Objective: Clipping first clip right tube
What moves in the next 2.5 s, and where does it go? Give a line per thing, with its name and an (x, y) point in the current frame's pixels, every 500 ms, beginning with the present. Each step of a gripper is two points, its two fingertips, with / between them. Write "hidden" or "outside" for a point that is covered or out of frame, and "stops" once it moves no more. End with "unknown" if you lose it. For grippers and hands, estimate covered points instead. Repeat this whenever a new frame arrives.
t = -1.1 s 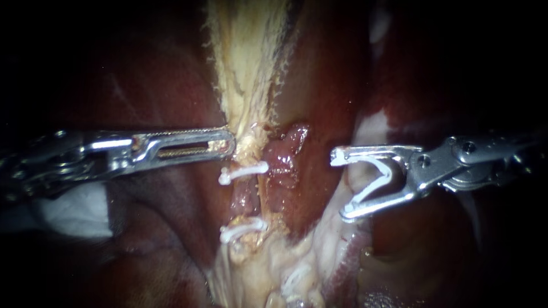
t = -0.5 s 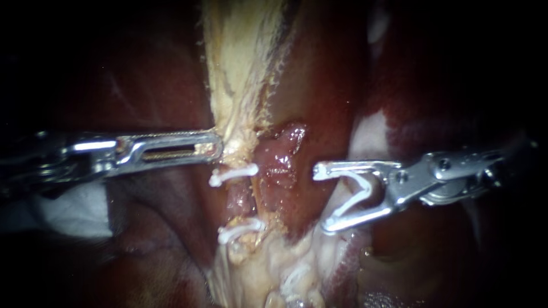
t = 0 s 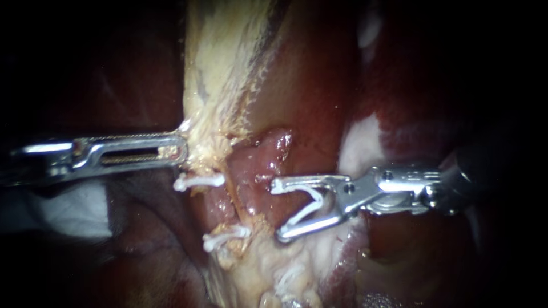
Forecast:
white surgical clip: (301, 205) (264, 205) (249, 217) (242, 233) (240, 242) (236, 243)
white surgical clip: (226, 238) (226, 240) (224, 242) (222, 244) (221, 246) (223, 249)
right gripper: (272, 184)/(280, 237) (237, 185)/(244, 233) (222, 199)/(230, 246) (213, 218)/(225, 262) (212, 232)/(224, 269) (211, 244)/(216, 258)

